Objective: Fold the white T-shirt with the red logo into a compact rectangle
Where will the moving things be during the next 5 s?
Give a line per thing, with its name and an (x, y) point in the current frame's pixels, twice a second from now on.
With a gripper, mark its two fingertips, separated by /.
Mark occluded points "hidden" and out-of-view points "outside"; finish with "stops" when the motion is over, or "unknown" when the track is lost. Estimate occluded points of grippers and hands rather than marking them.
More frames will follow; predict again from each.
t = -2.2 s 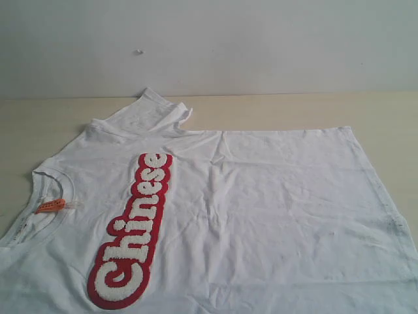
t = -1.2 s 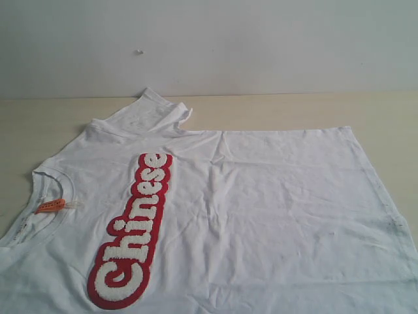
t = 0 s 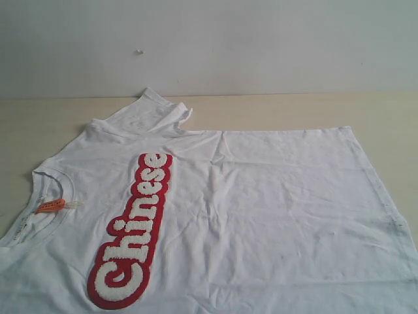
robot's left gripper: outside outside outside outside outside (37, 147)/(37, 147) (35, 187)/(30, 204) (60, 178)/(50, 238) (67, 167)/(63, 225) (56, 164)/(43, 220) (61, 152)/(54, 205)
robot's right gripper: outside outside outside outside outside (327, 166)/(327, 166) (331, 212)/(325, 192) (344, 250)/(322, 180) (344, 251)/(322, 181) (348, 229)/(328, 161) (368, 228)/(350, 169)

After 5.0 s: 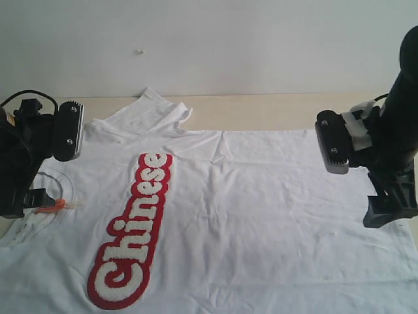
robot's left gripper: (61, 152)/(54, 205) (67, 180)/(64, 189) (66, 155)/(64, 203) (32, 181)/(8, 234) (51, 187)/(23, 238) (58, 196)/(30, 246) (59, 196)/(30, 246) (59, 196)/(30, 246) (59, 196)/(30, 246) (55, 204)/(37, 236) (49, 215)/(47, 218)
robot's right gripper: (368, 228)/(350, 169) (368, 232)/(354, 176) (365, 241)/(350, 186) (365, 249)/(347, 195) (364, 254)/(346, 200) (364, 254)/(346, 200) (357, 249)/(349, 196) (367, 245)/(355, 191) (371, 249)/(358, 199) (365, 227)/(364, 224) (364, 226)/(364, 225)

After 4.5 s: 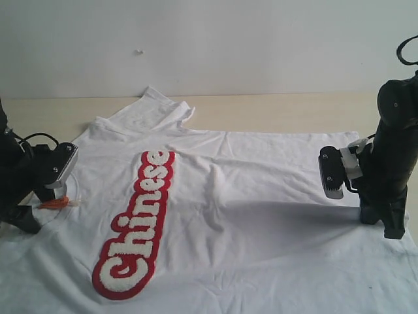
white T-shirt with red logo: (212, 218) (212, 218) (212, 217) (212, 217) (212, 217) (206, 213) (197, 198) (190, 171) (186, 141) (184, 119) (183, 103)
robot's left gripper: (54, 205)/(38, 234) (49, 215)/(47, 218) (56, 187)/(42, 227) (59, 186)/(38, 237) (66, 195)/(42, 240) (56, 205)/(55, 207) (21, 135)/(21, 137) outside outside outside outside
robot's right gripper: (365, 226)/(364, 224) (364, 226)/(364, 225) (364, 226)/(364, 225) (364, 226)/(364, 225) (364, 226)/(364, 225) (364, 225)/(364, 224) (379, 161)/(379, 160) (392, 119)/(392, 118) (400, 80)/(400, 79) (414, 48)/(414, 47) outside

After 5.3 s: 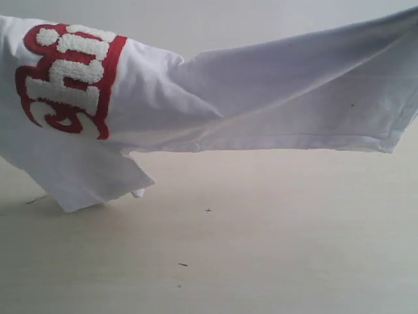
white T-shirt with red logo: (184, 102) (191, 171) (179, 198) (173, 205) (173, 205) (172, 202) (170, 198) stops
robot's left gripper: outside outside outside (31, 126)/(32, 128) (43, 127)/(45, 128) (54, 139)/(56, 140) (48, 140)/(59, 145) (19, 116)/(65, 128) (15, 119)/(61, 128) (69, 177)/(70, 177) (82, 222)/(82, 222)
robot's right gripper: outside outside outside (343, 149)/(344, 148) (331, 144)/(331, 143) (325, 141)/(325, 140) (317, 147)/(327, 138) (308, 150)/(338, 123) (315, 122)/(342, 99) (321, 159)/(321, 159) (318, 215)/(318, 215)

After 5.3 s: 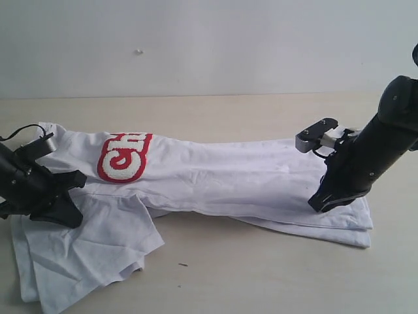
white T-shirt with red logo: (170, 198) (171, 208) (172, 216) (172, 216) (171, 215) (168, 213) (173, 211) stops
robot's left gripper: (82, 227)/(83, 227) (73, 277)/(74, 277) (60, 259)/(61, 259) (71, 174)/(77, 173) (70, 181)/(87, 176) (55, 181)/(73, 177) (42, 172)/(61, 169) (34, 146)/(60, 138) (17, 245)/(54, 223) outside/(40, 268) outside/(49, 296)
robot's right gripper: (317, 209)/(317, 209) (336, 211)/(336, 211) (341, 207)/(341, 206) (328, 189)/(328, 189) (322, 155)/(322, 155) (321, 166)/(321, 166) (329, 167)/(329, 167) (335, 166)/(335, 166) (340, 169)/(341, 169) (343, 170)/(344, 170) (342, 156)/(342, 156)

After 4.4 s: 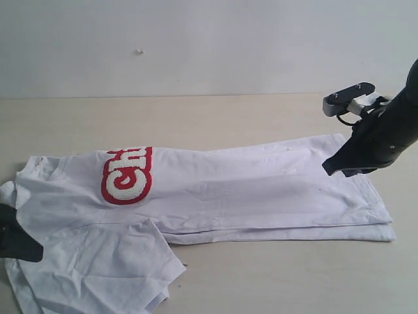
white T-shirt with red logo: (173, 211) (173, 211) (174, 210) (181, 206) (200, 197) (199, 193) stops
robot's left gripper: (1, 284)/(44, 257) outside/(40, 288) outside/(91, 305) outside (116, 189)/(116, 188) (94, 171)/(110, 152) (102, 173)/(115, 159) (98, 193)/(98, 193) (128, 189)/(129, 189) (123, 155)/(124, 154) (136, 173)/(136, 173)
robot's right gripper: (342, 173)/(343, 173) (342, 157)/(342, 157) (342, 152)/(343, 152) (342, 155)/(343, 155) (344, 157)/(345, 157) stops

